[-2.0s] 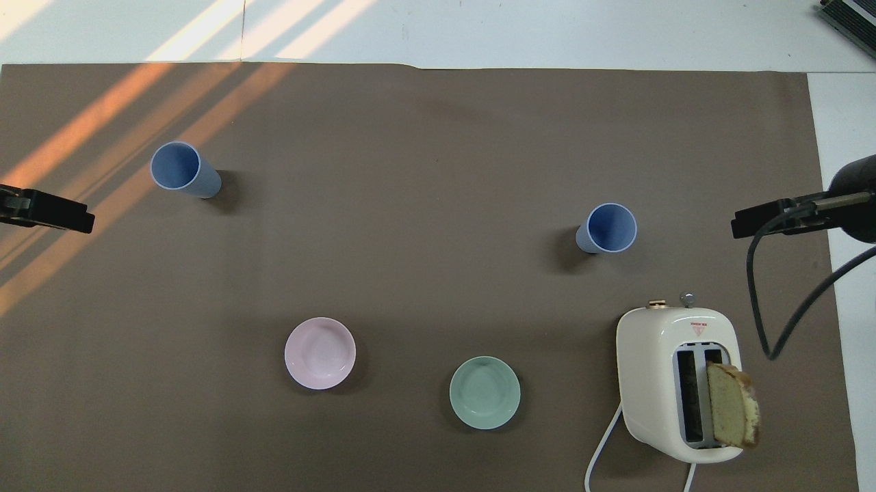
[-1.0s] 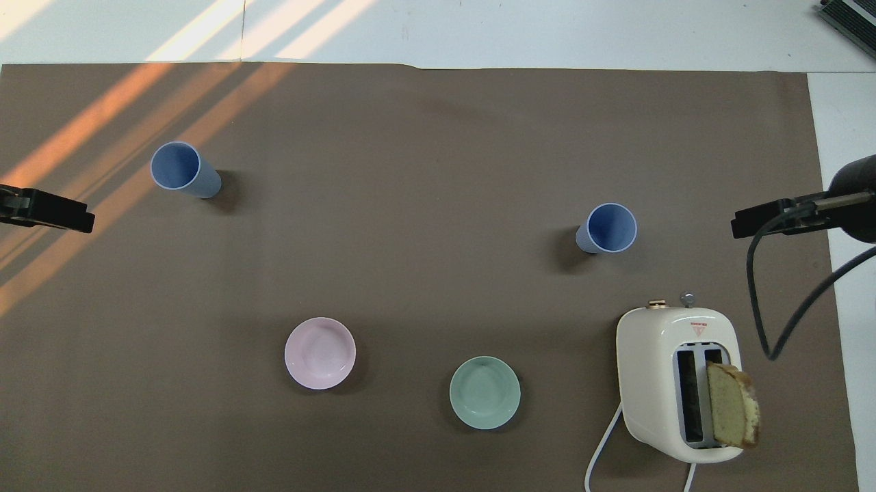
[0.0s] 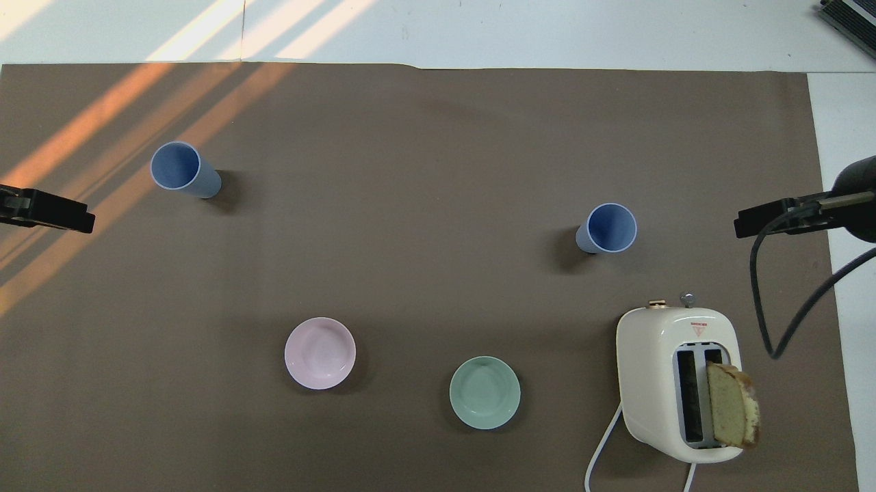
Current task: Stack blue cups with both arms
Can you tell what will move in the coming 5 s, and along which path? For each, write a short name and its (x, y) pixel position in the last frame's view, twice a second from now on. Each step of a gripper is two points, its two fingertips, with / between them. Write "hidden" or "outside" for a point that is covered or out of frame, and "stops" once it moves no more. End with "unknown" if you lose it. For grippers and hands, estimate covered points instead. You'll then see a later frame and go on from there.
robot's left gripper: (85, 222)/(7, 214) (86, 223)/(8, 214) (86, 223)/(9, 215) (87, 223)/(9, 215) (87, 223)/(9, 215) (87, 223)/(9, 215) (87, 223)/(9, 215) (87, 223)/(9, 215) (86, 220)/(8, 212) (83, 202)/(4, 193) (127, 164)/(59, 157)

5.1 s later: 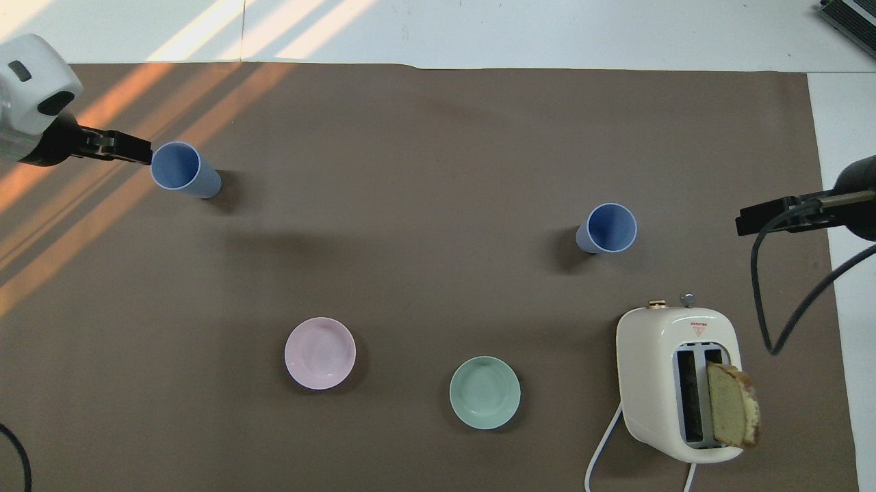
blue cup: (185, 169) (185, 169) (185, 169) (184, 169) (195, 166) (268, 170) (382, 210) (414, 237) stops
robot's left gripper: (144, 157)/(79, 150) (162, 150)/(106, 145) (171, 157)/(118, 151) (185, 173)/(149, 169) (170, 166)/(168, 166) (265, 169)/(262, 169) (368, 214)/(365, 213) (399, 230)/(380, 229) (327, 204)/(271, 201) (154, 189)/(87, 182) (106, 192)/(34, 182)
robot's right gripper: (818, 219)/(743, 226) (818, 219)/(743, 226) (817, 219)/(742, 227) (816, 220)/(742, 228) (817, 220)/(742, 228) (816, 221)/(742, 228) (816, 221)/(742, 228) (816, 221)/(742, 228) (815, 224)/(741, 232) (776, 219)/(710, 225) (689, 206)/(636, 213)

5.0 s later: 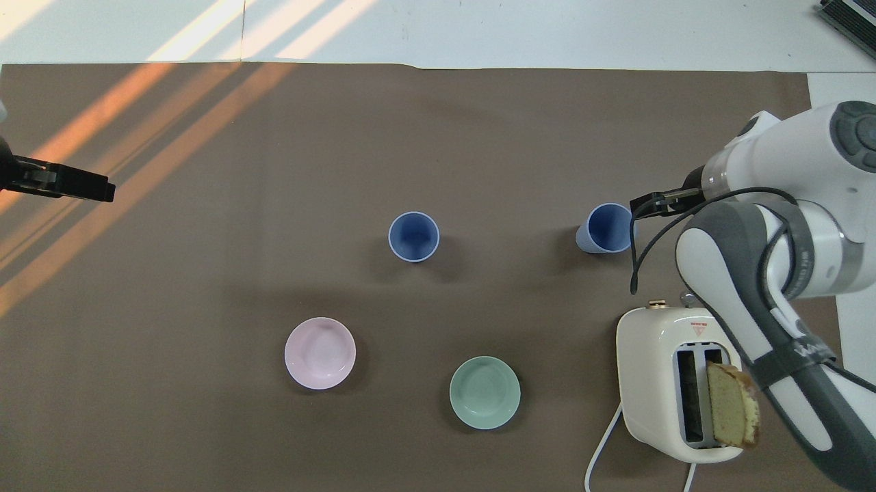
blue cup: (606, 228) (606, 228) (606, 228) (603, 214) (554, 187) (487, 188) (430, 195) (415, 208) (414, 221) (414, 232) (413, 234)
robot's right gripper: (691, 206)/(638, 213) (650, 213)/(602, 219) (631, 217)/(614, 219) (625, 211)/(622, 211) (591, 183)/(587, 182) (520, 185)/(516, 185) (450, 208)/(446, 207) (444, 214)/(441, 213) (444, 224)/(441, 224) (462, 226)/(424, 215) (591, 175)/(527, 164)

